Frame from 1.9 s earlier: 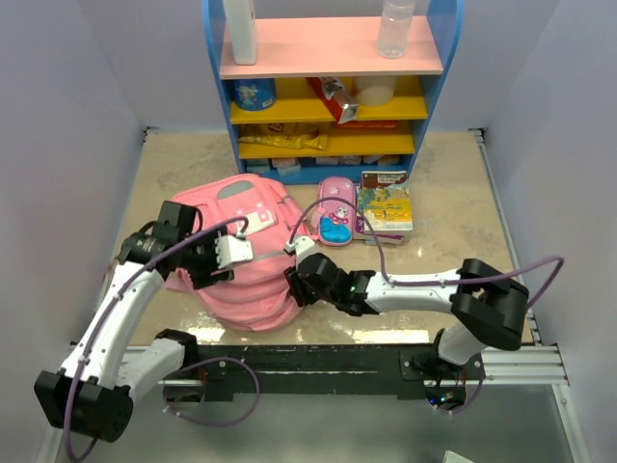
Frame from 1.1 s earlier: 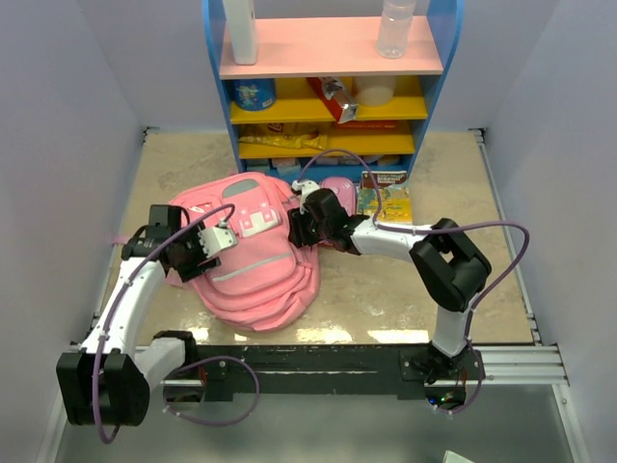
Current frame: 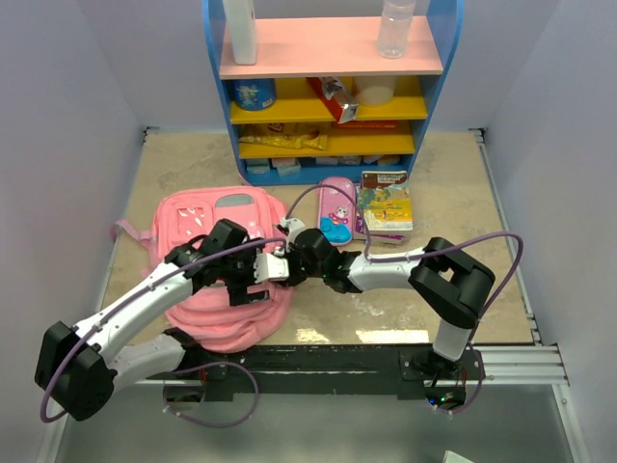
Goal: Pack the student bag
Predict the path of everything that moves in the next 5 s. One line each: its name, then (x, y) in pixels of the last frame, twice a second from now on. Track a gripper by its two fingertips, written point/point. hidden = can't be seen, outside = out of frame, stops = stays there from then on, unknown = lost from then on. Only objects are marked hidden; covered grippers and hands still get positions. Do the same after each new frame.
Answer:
robot's left gripper: (253, 263)/(255, 297) (242, 284)/(242, 307) (240, 288)/(240, 289) (237, 284)/(237, 285) (235, 283)/(235, 283) (234, 276)/(235, 277) (234, 277)/(234, 278) stops
robot's right gripper: (271, 277)/(274, 275) (279, 257)/(289, 253) (284, 251)/(293, 244) (277, 248)/(285, 239) (279, 262)/(286, 252) (279, 250)/(287, 238) (280, 250)/(286, 239) (275, 253)/(280, 243) (269, 250)/(272, 242) (268, 245)/(268, 245) (279, 245)/(279, 245)

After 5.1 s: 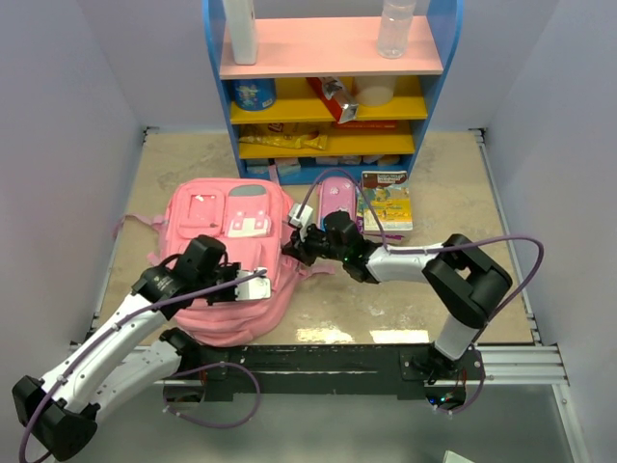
pink backpack: (229, 258) (240, 250) (240, 248) (238, 252) (203, 260) (205, 251) (215, 247) (218, 247) (215, 247) (220, 244) (226, 243)
robot's left gripper: (236, 285)/(236, 285) (239, 276)/(239, 277) (240, 265)/(240, 265) (243, 273)/(244, 274) (222, 259)/(223, 259) (246, 251)/(246, 251) (261, 241)/(262, 242) (262, 239)/(262, 239) (258, 236)/(258, 236) (258, 236)/(259, 236) (263, 214)/(263, 214)
robot's right gripper: (283, 248)/(284, 248) (288, 263)/(288, 263) (281, 275)/(281, 274) (266, 306)/(266, 305) (257, 273)/(257, 273) (274, 258)/(275, 258) (272, 271)/(272, 270) (248, 296)/(249, 296) (234, 300)/(234, 299) (232, 304)/(233, 302) (239, 303)/(246, 293)

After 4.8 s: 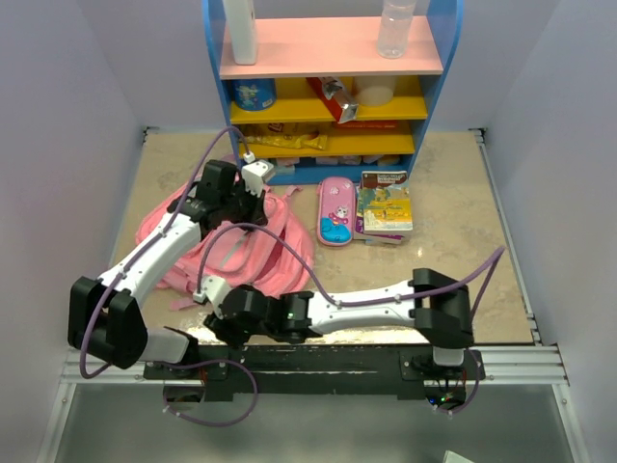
pink backpack: (226, 242) (226, 243) (222, 242) (221, 244) (221, 244) (221, 244) (220, 244) (216, 244) stops
pink and blue pencil case: (335, 211) (335, 211) (335, 211) (335, 211) (335, 211) (335, 218) (331, 237) (324, 264) (323, 264) (323, 263) (314, 262)
robot's left gripper: (265, 219)/(265, 219) (261, 217)/(261, 217) (257, 222)/(258, 223) (255, 222)/(256, 222) (255, 222)/(255, 223) (255, 222)/(255, 223) (253, 222)/(253, 222) (250, 225)/(251, 226) stops
robot's right gripper: (219, 332)/(226, 319) (280, 228)/(311, 218) (300, 219)/(331, 216) (321, 208)/(351, 207) (321, 207)/(351, 206) (320, 211)/(350, 209) (312, 236)/(342, 234) (304, 261)/(336, 255) (318, 259)/(350, 257) (316, 268)/(342, 272) (309, 269)/(330, 275)

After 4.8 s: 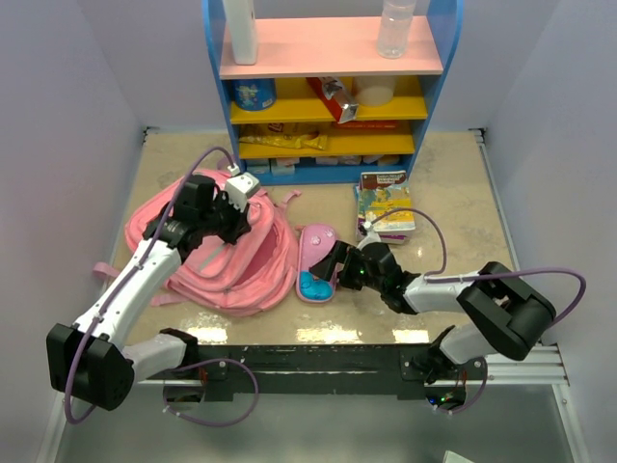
pink and blue pencil case: (316, 263) (311, 259) (307, 256) (304, 254) (301, 251) (300, 251) (300, 251) (300, 251) (301, 251) (303, 249) (301, 242)
robot's right gripper: (310, 270)/(331, 276) (308, 264)/(326, 270) (305, 260)/(324, 265) (301, 254)/(320, 258) (293, 252)/(312, 255) (278, 252)/(298, 251) (288, 251)/(315, 247) (276, 259)/(306, 250) (287, 258)/(314, 251) (297, 262)/(317, 258) (315, 253)/(323, 251)

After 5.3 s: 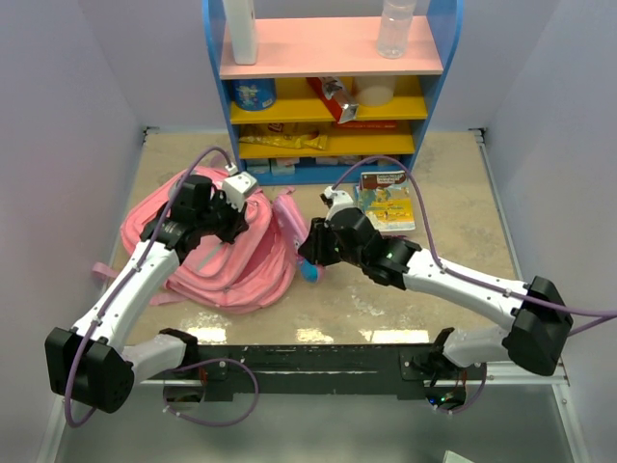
pink backpack: (210, 241) (217, 246) (225, 251) (233, 253) (237, 255) (236, 255) (242, 253) (247, 253) (248, 253) (250, 252) (254, 250)
pink and blue pencil case: (298, 238) (280, 246) (263, 254) (267, 249) (269, 245) (270, 243) (276, 242) (282, 240) (284, 240) (285, 240) hidden
robot's left gripper: (247, 225)/(247, 225) (249, 232)/(250, 232) (253, 236)/(253, 237) (257, 235)/(257, 236) (262, 238)/(263, 238) (265, 233)/(266, 234) (270, 229)/(271, 229) (274, 225)/(274, 226) (273, 227)/(273, 227) (253, 215)/(270, 233) (244, 254)/(249, 282)
robot's right gripper: (301, 250)/(309, 248) (287, 283)/(293, 281) (257, 256)/(262, 256) (247, 231)/(264, 234) (291, 235)/(297, 233) (273, 291)/(287, 280) (242, 311)/(259, 296) (241, 311)/(260, 300) (253, 304)/(256, 303) (262, 305)/(263, 305) (272, 307)/(273, 306)

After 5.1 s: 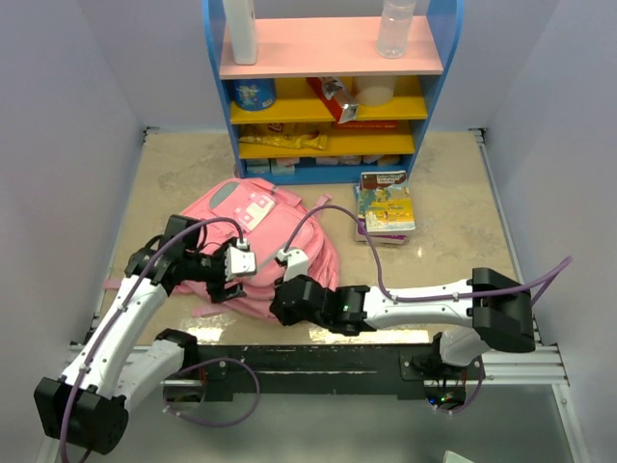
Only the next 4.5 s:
robot's left gripper: (245, 265)/(247, 293) (246, 272)/(244, 299) (252, 275)/(248, 303) (252, 289)/(252, 291) (252, 289)/(252, 292) (264, 281)/(264, 283) (268, 279)/(268, 282) (268, 271)/(269, 288) (252, 274)/(252, 291) (247, 289)/(246, 304)
robot's right gripper: (272, 306)/(273, 305) (267, 308)/(268, 308) (255, 305)/(255, 305) (263, 300)/(264, 300) (290, 294)/(295, 293) (256, 310)/(273, 299) (264, 300)/(277, 295) (272, 306)/(288, 300) (274, 305)/(289, 299) (266, 313)/(280, 306)

